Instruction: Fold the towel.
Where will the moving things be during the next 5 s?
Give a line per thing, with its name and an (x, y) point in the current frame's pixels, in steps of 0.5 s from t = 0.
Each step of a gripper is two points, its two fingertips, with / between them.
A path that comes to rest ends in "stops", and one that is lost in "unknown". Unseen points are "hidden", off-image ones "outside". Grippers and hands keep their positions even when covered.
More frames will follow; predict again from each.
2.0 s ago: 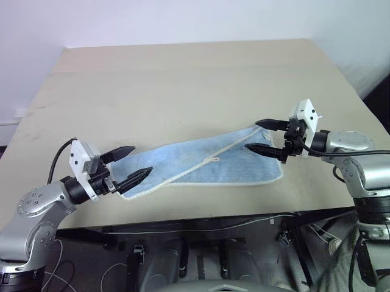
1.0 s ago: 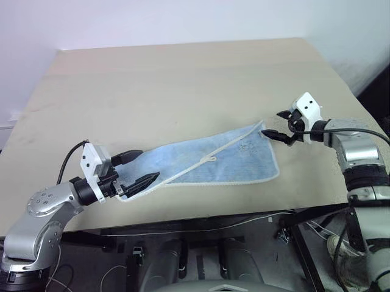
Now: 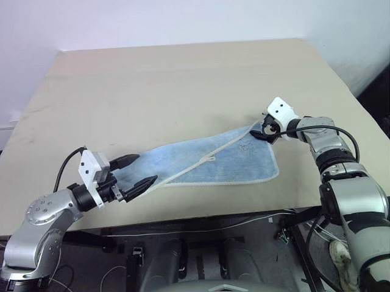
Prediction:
light blue towel: (196, 160) (196, 160) (196, 158) (191, 137) (194, 119) (204, 116) (206, 119) (207, 120) stops
left gripper: (140, 155)/(158, 176) (138, 155)/(156, 176) (137, 150)/(155, 171) (146, 155)/(163, 177) (140, 169)/(157, 191) (138, 161)/(154, 184) (147, 165)/(154, 189) (153, 173)/(154, 181) (152, 181)/(152, 192) (154, 168)/(155, 196) (161, 183)/(162, 189)
right gripper: (263, 114)/(249, 131) (254, 120)/(250, 125) (251, 107)/(248, 110) (239, 58)/(236, 62) (252, 34)/(249, 39) (266, 32)/(263, 37) (269, 39)/(267, 44) (271, 43)/(269, 47) (272, 43)/(269, 48) (272, 44)/(270, 49) (274, 47)/(271, 52)

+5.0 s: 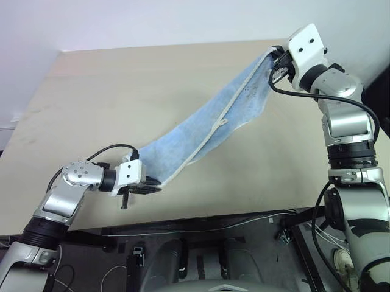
light blue towel: (210, 122) (209, 123) (207, 122) (187, 101) (184, 72) (187, 112) (188, 145) (186, 165) (184, 177) (184, 173) (184, 170)
left gripper: (161, 183)/(162, 189) (158, 184)/(159, 189) (152, 181)/(153, 184) (103, 85)/(104, 87) (85, 56)/(87, 59) (89, 113)/(91, 115) (88, 159)/(89, 161) (81, 185)/(82, 187) (79, 185)/(80, 187) (96, 156)/(98, 158) (100, 151)/(102, 153)
right gripper: (274, 47)/(271, 52) (274, 49)/(271, 54) (271, 48)/(269, 53) (284, 35)/(281, 38) (286, 36)/(284, 40) (283, 89)/(280, 94) (286, 152)/(283, 158) (288, 180)/(284, 186) (287, 187)/(283, 193) (280, 165)/(276, 171) (272, 159)/(267, 164)

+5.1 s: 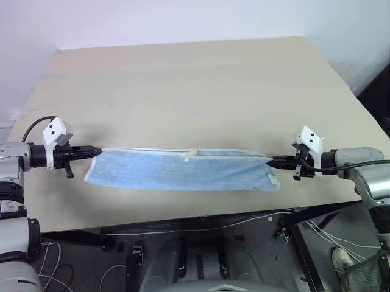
light blue towel: (183, 170) (183, 166) (183, 166) (184, 162) (184, 164) (184, 164) (184, 164) (183, 164) (191, 166) (201, 167) (190, 167)
left gripper: (101, 150)/(102, 151) (106, 145)/(107, 147) (105, 144)/(106, 146) (105, 144)/(107, 145) (97, 132)/(111, 150) (127, 121)/(138, 142) (161, 137)/(171, 161) (174, 145)/(182, 169) (173, 146)/(182, 171) (171, 146)/(180, 170) (171, 144)/(180, 169)
right gripper: (270, 158)/(266, 163) (265, 147)/(261, 152) (265, 151)/(261, 156) (268, 147)/(263, 151) (268, 139)/(259, 159) (280, 170)/(278, 171) (270, 181)/(275, 186) (264, 171)/(270, 181) (273, 174)/(279, 181) (286, 171)/(290, 175) (252, 159)/(255, 161)

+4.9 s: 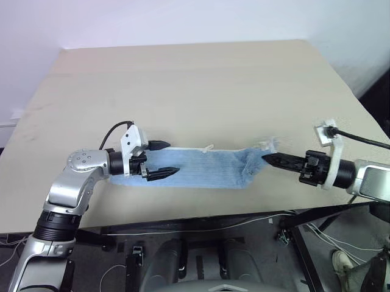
light blue towel: (192, 167) (182, 166) (178, 167) (175, 167) stops
left gripper: (171, 144)/(180, 169) (170, 144)/(180, 168) (168, 147)/(178, 170) (166, 145)/(176, 170) (169, 138)/(180, 162) (184, 145)/(192, 163) (195, 160)/(199, 169) (206, 174)/(207, 176) (145, 141)/(158, 153) (111, 149)/(125, 160) (113, 164)/(114, 172)
right gripper: (261, 157)/(264, 159) (216, 167)/(216, 169) (201, 171)/(200, 173) (197, 178)/(196, 180) (214, 160)/(207, 179) (216, 154)/(210, 169) (214, 157)/(210, 165) (212, 159)/(211, 161) (209, 147)/(204, 163) (204, 140)/(198, 163) (202, 139)/(195, 162)

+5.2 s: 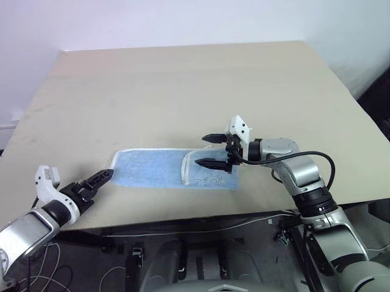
light blue towel: (174, 169) (175, 169) (177, 167) (184, 162) (196, 159) (201, 165) (202, 167) (203, 167) stops
left gripper: (113, 170)/(110, 178) (115, 175)/(112, 182) (114, 163)/(112, 169) (127, 129)/(125, 133) (186, 129)/(183, 132) (217, 151)/(214, 153) (228, 172)/(225, 172) (235, 159)/(238, 164) (221, 119)/(231, 132) (214, 142)/(221, 151) (207, 165)/(210, 169)
right gripper: (202, 138)/(194, 161) (203, 136)/(196, 159) (207, 134)/(199, 157) (218, 130)/(209, 152) (240, 127)/(226, 146) (255, 129)/(238, 146) (259, 129)/(242, 146) (259, 126)/(241, 142) (248, 122)/(236, 133) (234, 138)/(226, 146) (220, 153)/(216, 159)

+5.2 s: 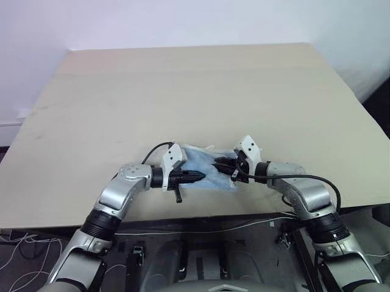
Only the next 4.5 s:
left gripper: (205, 175)/(206, 176) (191, 167)/(196, 174) (176, 159)/(184, 174) (161, 152)/(173, 173) (158, 151)/(173, 171) (161, 152)/(176, 171) (164, 156)/(178, 175) (164, 157)/(178, 177) (164, 158)/(177, 178) (163, 161)/(177, 181)
right gripper: (214, 159)/(212, 164) (221, 160)/(216, 166) (229, 166)/(225, 170) (238, 171)/(235, 173) (227, 168)/(226, 171) (226, 159)/(228, 161) (225, 150)/(230, 155) (228, 156)/(233, 161) (213, 165)/(220, 168) (211, 169)/(217, 172)

